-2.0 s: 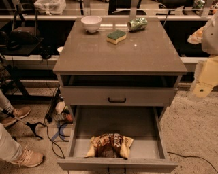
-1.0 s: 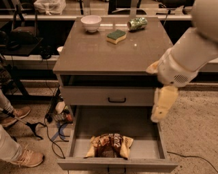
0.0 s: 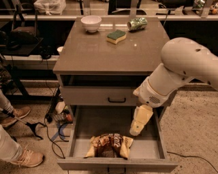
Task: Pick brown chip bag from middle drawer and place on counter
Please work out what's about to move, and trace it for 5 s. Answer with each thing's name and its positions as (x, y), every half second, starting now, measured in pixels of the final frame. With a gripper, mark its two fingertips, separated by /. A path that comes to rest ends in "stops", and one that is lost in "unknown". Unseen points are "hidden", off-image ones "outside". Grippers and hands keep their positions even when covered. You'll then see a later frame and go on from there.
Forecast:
brown chip bag: (109, 147) (109, 147) (109, 147) (109, 147) (109, 147) (109, 146) (108, 145) (113, 134) (120, 121) (128, 117) (136, 113)
robot gripper with yellow fingers: (133, 134)/(134, 93) (129, 139)/(135, 107) (124, 145)/(131, 117) (120, 145)/(127, 121) (116, 146)/(123, 125) (114, 145)/(119, 130) (114, 141)/(116, 136) (119, 131)/(120, 126) (128, 119)/(130, 114) (137, 115)/(138, 110) (145, 110)/(147, 106)

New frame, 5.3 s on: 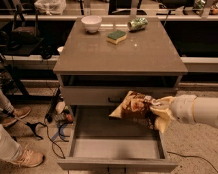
brown chip bag: (142, 110) (146, 101) (151, 92) (150, 80) (139, 61) (116, 59) (103, 53) (103, 42) (104, 38) (104, 42) (106, 45)
robot gripper with yellow fingers: (150, 108)/(152, 103) (155, 98)/(157, 93) (160, 88)/(163, 83) (160, 74)/(162, 69) (148, 53)/(150, 47) (123, 52)/(124, 47) (109, 47)/(110, 41) (109, 37)/(110, 32) (110, 32)/(111, 28) (109, 37)/(116, 27) (108, 46)/(130, 19)

